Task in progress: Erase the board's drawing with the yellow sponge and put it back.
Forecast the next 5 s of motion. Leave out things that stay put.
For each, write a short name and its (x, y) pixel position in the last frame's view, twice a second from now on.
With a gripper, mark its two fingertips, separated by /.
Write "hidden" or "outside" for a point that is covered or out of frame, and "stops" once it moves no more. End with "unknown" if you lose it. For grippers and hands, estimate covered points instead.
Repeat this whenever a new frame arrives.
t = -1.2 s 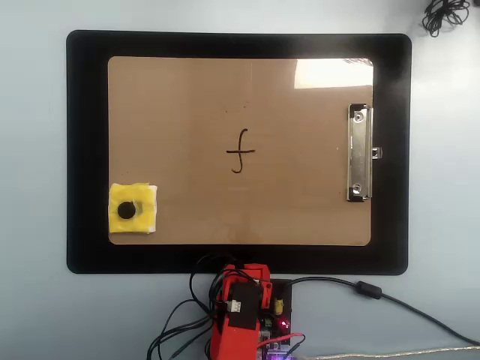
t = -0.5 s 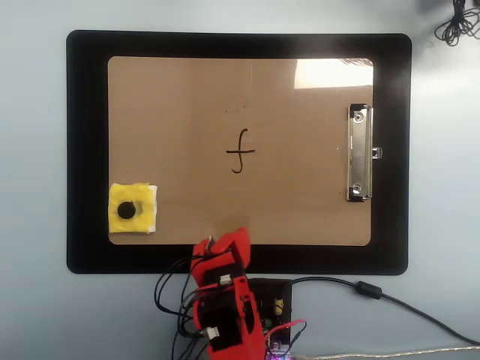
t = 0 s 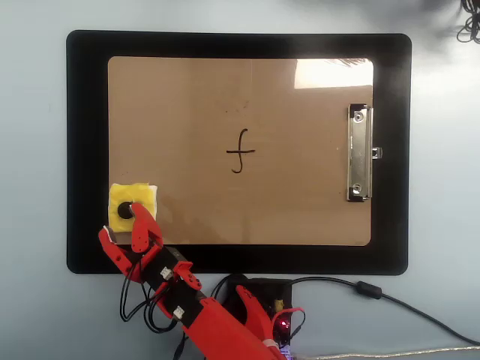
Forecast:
yellow sponge with black knob: (133, 208) (133, 208) (133, 208) (137, 202) (191, 197) (245, 191) (245, 166) (246, 141) (223, 166) (244, 157) (249, 149)
red robot gripper: (104, 227)/(133, 203) (110, 218)/(137, 196) (115, 211)/(136, 192) (120, 200)/(138, 185) (177, 189)/(196, 182) (235, 178)/(255, 178) (237, 150)/(255, 150) (240, 121)/(255, 121) (215, 147)/(229, 146) (239, 137)/(253, 138) (245, 129)/(258, 130)

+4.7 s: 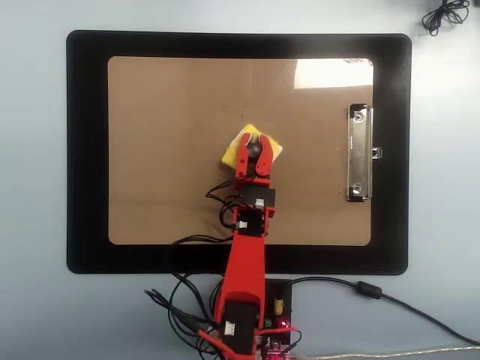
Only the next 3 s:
yellow sponge with black knob: (252, 154) (247, 146) (242, 139) (192, 170) (142, 201) (133, 207) (133, 207)
red robot gripper: (248, 133)/(262, 135) (243, 126)/(256, 127) (237, 119)/(251, 120) (181, 153)/(194, 150) (124, 187)/(137, 179) (128, 203)/(155, 196) (143, 213)/(185, 206)

